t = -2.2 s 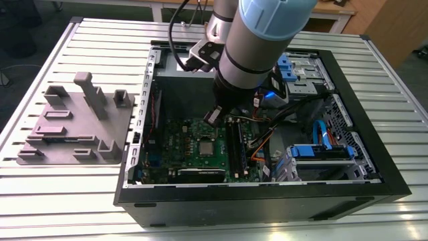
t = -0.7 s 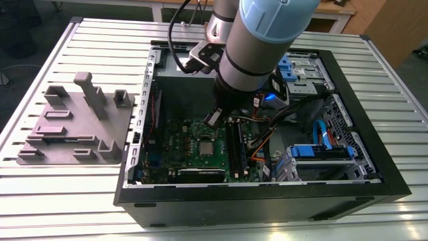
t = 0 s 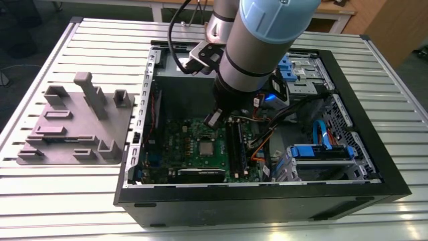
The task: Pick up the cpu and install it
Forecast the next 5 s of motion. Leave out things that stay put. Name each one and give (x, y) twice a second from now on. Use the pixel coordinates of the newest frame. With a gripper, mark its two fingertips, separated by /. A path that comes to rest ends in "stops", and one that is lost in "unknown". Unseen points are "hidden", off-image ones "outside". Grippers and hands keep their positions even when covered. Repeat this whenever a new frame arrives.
gripper: (221, 124)/(221, 124) (221, 125)/(221, 125) (221, 126)/(221, 126) (220, 127)/(220, 127) (219, 130)/(219, 130) (218, 132)/(218, 132) (218, 133)/(218, 133) (218, 133)/(218, 133) (223, 133)/(222, 133) (227, 131)/(227, 131) (230, 127)/(230, 127)

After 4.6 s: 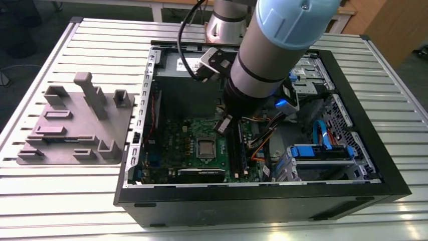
gripper: (228, 130)/(228, 130) (230, 126)/(230, 126) (232, 123)/(232, 123) (232, 119)/(231, 119) (230, 118)/(230, 118) (228, 118)/(228, 118) (228, 119)/(228, 119) (228, 120)/(228, 120) (228, 122)/(228, 122) stops

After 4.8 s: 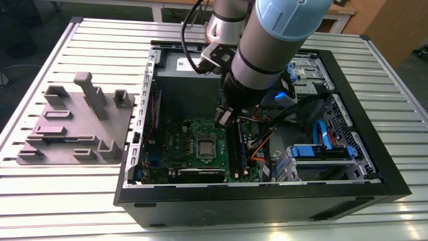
gripper: (228, 124)/(228, 124) (229, 125)/(228, 125) (229, 125)/(228, 125) (229, 125)/(228, 125) (227, 125)/(227, 125) (227, 125)/(227, 125) (227, 127)/(227, 128) (226, 128)/(226, 129) (225, 130)/(225, 130) stops

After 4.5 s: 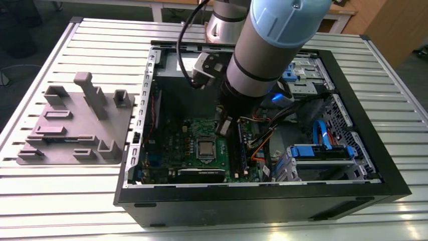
gripper: (225, 131)/(225, 131) (225, 132)/(225, 132) (225, 134)/(225, 134) (225, 136)/(225, 136) (225, 138)/(225, 138) stops

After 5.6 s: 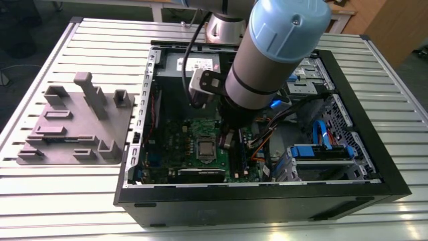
gripper: (224, 141)/(224, 141) (224, 142)/(224, 142) (223, 144)/(223, 144) (223, 146)/(223, 146) (223, 148)/(223, 148) (223, 148)/(223, 148) (223, 148)/(223, 148) (223, 148)/(223, 148) (223, 149)/(223, 149) stops

